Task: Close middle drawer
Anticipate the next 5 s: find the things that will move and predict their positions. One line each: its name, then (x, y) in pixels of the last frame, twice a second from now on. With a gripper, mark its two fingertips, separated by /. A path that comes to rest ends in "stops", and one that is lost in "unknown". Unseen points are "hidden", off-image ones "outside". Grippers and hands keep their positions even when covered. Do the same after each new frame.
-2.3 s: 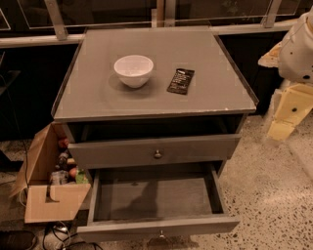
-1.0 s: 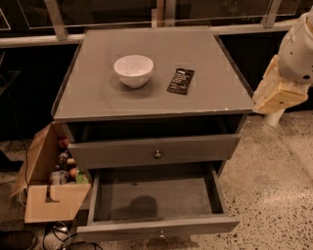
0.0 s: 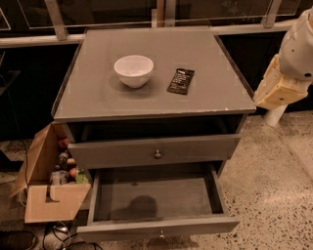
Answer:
robot gripper: (254, 96)/(256, 104) (263, 113)/(265, 120) (266, 133)/(268, 140) (264, 158)/(266, 164) (255, 190)/(258, 196) (249, 206)/(251, 211) (237, 218)/(240, 223) (225, 227)/(228, 232) (219, 231)/(222, 236) (212, 237)/(215, 241) (201, 244)/(203, 248)

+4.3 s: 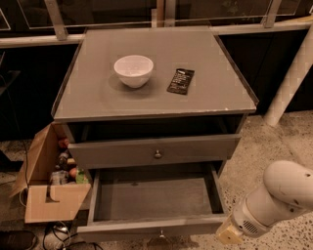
gray wooden drawer with metal knob: (157, 202) (157, 202) (157, 202) (157, 202) (157, 202) (157, 202) (157, 199) (157, 196) (157, 195) (157, 192) (156, 189)
robot gripper: (216, 234)/(219, 239) (205, 241)/(207, 246) (200, 240)/(202, 245) (198, 236)/(201, 240) (197, 231)/(200, 235) (195, 231)/(198, 236) (192, 230)/(194, 234) (189, 227)/(192, 232) (188, 226)/(191, 230) (187, 219)/(190, 224) (186, 214)/(189, 219)

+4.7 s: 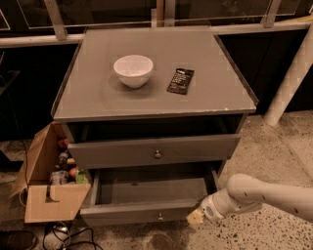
gray wooden drawer with metal knob: (156, 190) (156, 188) (156, 185) (156, 183) (156, 182) (156, 180) (156, 179) (156, 176) (155, 171) stops
robot gripper: (187, 217)/(189, 222) (186, 213)/(189, 217) (185, 208)/(188, 213) (185, 203)/(188, 208) (186, 199)/(189, 203) (187, 197)/(189, 201) (188, 194)/(190, 199) (188, 188)/(189, 193) (188, 180)/(189, 185) (188, 179)/(189, 183) (188, 177)/(189, 182)

